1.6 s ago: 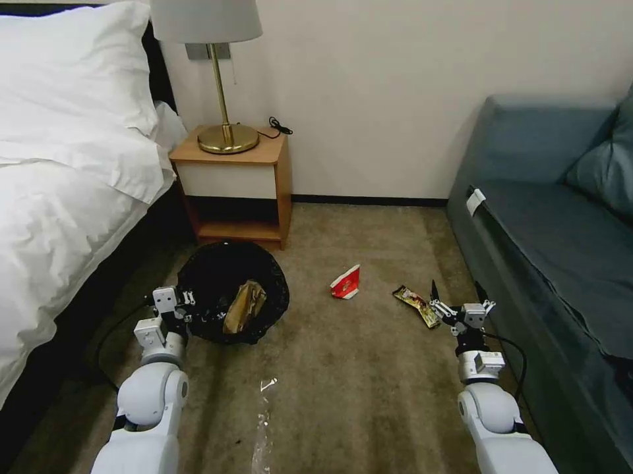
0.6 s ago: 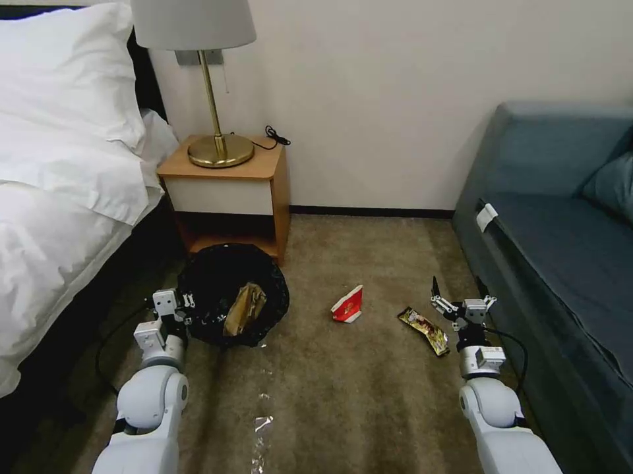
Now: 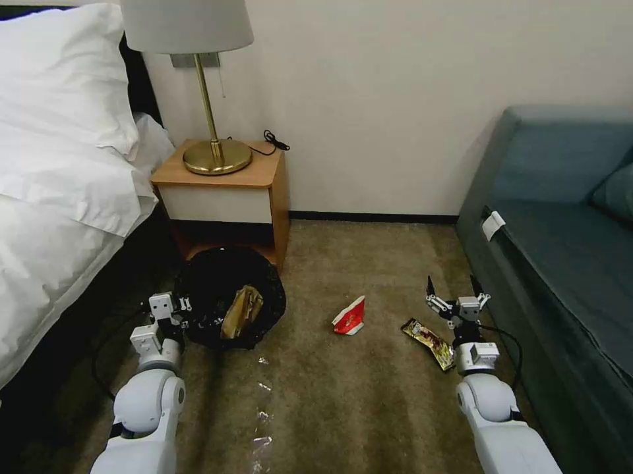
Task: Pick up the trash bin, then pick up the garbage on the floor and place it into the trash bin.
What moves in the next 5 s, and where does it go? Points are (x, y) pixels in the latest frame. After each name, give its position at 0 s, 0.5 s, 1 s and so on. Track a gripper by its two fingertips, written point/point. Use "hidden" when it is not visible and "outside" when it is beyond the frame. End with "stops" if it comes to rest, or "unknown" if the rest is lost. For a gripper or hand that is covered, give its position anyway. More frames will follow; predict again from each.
trash bin with black liner: (229, 297) (227, 299) (224, 301) (222, 303) (220, 304) (218, 304) stops
yellow and black snack wrapper: (430, 345) (430, 345) (430, 345) (430, 345) (430, 345) (430, 345) (430, 345) (430, 345) (428, 343) (426, 341) (421, 334)
crumpled brown paper bag: (241, 311) (239, 313) (236, 315) (233, 317) (232, 317) (230, 318) stops
robot's left gripper: (181, 289)/(183, 289) (179, 292)/(181, 292) (183, 292)/(185, 292) (173, 295)/(175, 295) (170, 300)/(172, 299) (170, 295)/(173, 295) (164, 298)/(167, 297) stops
robot's right gripper: (471, 276)/(429, 278) (465, 266)/(426, 270) (465, 276)/(432, 284) (450, 297)/(420, 305) (444, 313)/(416, 318) (456, 329)/(426, 333) (452, 339)/(423, 343) (443, 339)/(416, 342) (436, 344)/(425, 345) (430, 346)/(430, 346) (428, 335)/(427, 335)

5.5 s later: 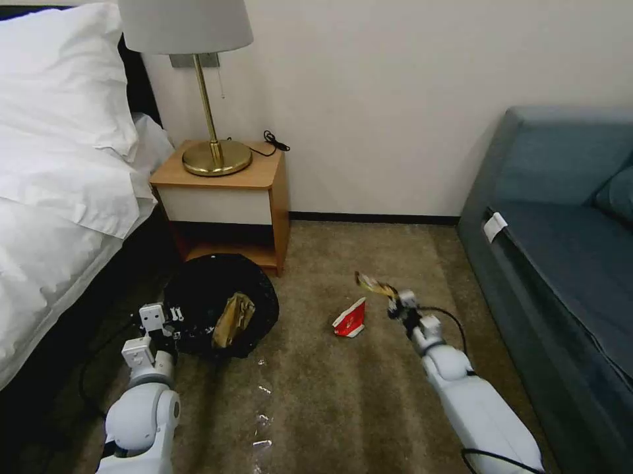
trash bin with black liner: (222, 305) (229, 304) (235, 302) (240, 301) (244, 299) (244, 299) (247, 299) (245, 299) (237, 300) stops
yellow and black snack wrapper: (378, 286) (302, 227) (274, 244) (246, 260) (223, 276) (219, 288) (242, 313) (244, 313) (236, 312) stops
crumpled brown paper bag: (233, 319) (241, 318) (246, 317) (250, 316) (253, 315) (253, 315) (257, 315) (256, 316) (249, 317) stops
robot's left gripper: (171, 299)/(173, 298) (181, 296)/(183, 296) (184, 296)/(186, 296) (193, 293)/(195, 293) (196, 293)/(198, 292) (196, 292)/(198, 291) (200, 292)/(202, 292) (198, 292)/(200, 291) (189, 294)/(191, 293) (178, 292)/(180, 292) (186, 296)/(188, 295)
robot's right gripper: (392, 292)/(392, 292) (318, 229)/(318, 229) (259, 228)/(258, 228) (237, 256)/(237, 256) (238, 280)/(237, 281) (249, 275)/(225, 280) (270, 281)/(233, 282) (279, 264)/(242, 269) (316, 237)/(280, 236) (354, 274)/(323, 270) (361, 303)/(330, 299)

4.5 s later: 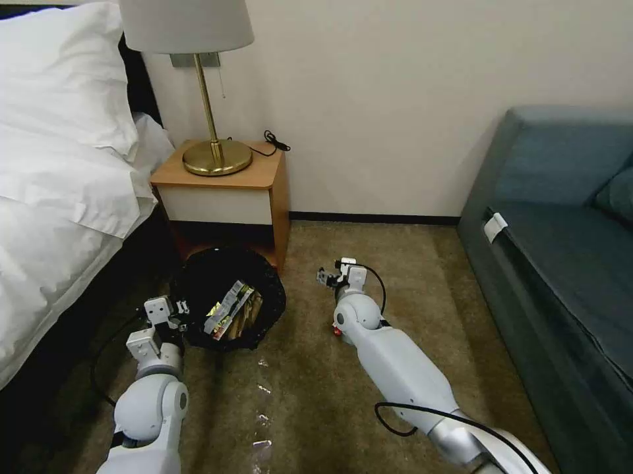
crushed red and white paper cup: (350, 318) hidden hidden (351, 321) (353, 322) (354, 318) (354, 315) (344, 292) (332, 263) (319, 222) (283, 195)
robot's right gripper: (354, 274)/(323, 270) (361, 303)/(330, 299) (369, 317)/(340, 311) (373, 323)/(344, 317) (368, 325)/(352, 322) (361, 321)/(360, 321) (360, 317)/(360, 317) (347, 285)/(347, 285) (336, 265)/(336, 265) (328, 227)/(328, 227) (294, 191)/(294, 191)

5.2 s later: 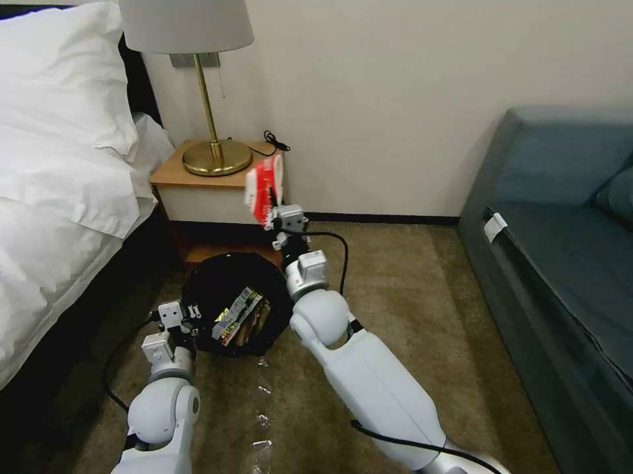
trash bin with black liner: (239, 304) (242, 303) (244, 301) (247, 299) (250, 297) (250, 299) (247, 297) (242, 294) (234, 288) (232, 292) (230, 297)
yellow and black snack wrapper: (237, 316) (237, 315) (237, 315) (240, 315) (245, 312) (247, 309) (245, 306) (241, 303) (238, 296) (242, 299) (238, 303)
crushed red and white paper cup: (264, 190) (236, 219) (221, 247) (230, 289) (238, 325) (237, 328) (234, 326) (230, 322) (230, 314) hidden hidden
crumpled brown paper bag: (251, 321) (251, 321) (252, 321) (253, 320) hidden (264, 313) (262, 310) (260, 306) (257, 296) (257, 294) (253, 299)
robot's left gripper: (189, 297)/(191, 296) (193, 295)/(195, 295) (195, 292)/(197, 292) (197, 293)/(199, 293) (202, 288)/(204, 287) (202, 290)/(204, 290) (199, 290)/(201, 289) (196, 286)/(198, 286) (188, 287)/(189, 286) (197, 299)/(199, 297) (189, 302)/(191, 300)
robot's right gripper: (275, 191)/(275, 191) (242, 202)/(242, 202) (229, 257)/(228, 257) (233, 264)/(230, 266) (251, 256)/(220, 268) (269, 236)/(222, 251) (355, 215)/(310, 218) (463, 253)/(418, 249) (477, 265)/(431, 260) (472, 266)/(426, 261) (461, 264)/(415, 262)

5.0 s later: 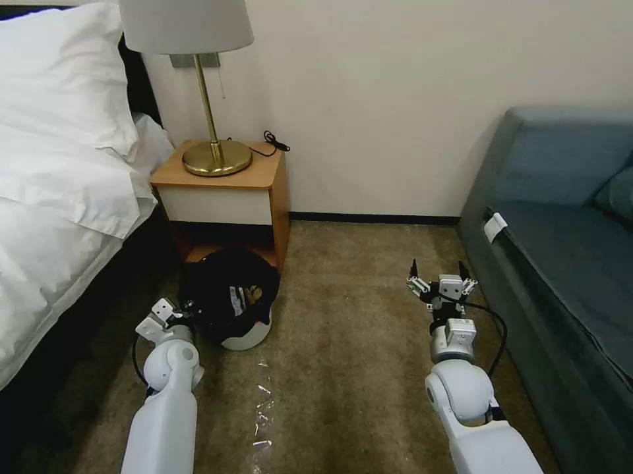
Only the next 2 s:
robot's left gripper: (189, 302)/(191, 300) (182, 301)/(199, 285) (154, 292)/(190, 275) (146, 257)/(192, 257) (159, 248)/(205, 252)
robot's right gripper: (461, 264)/(415, 262) (458, 262)/(412, 260) (465, 260)/(418, 257) (492, 255)/(442, 249) (485, 266)/(438, 264)

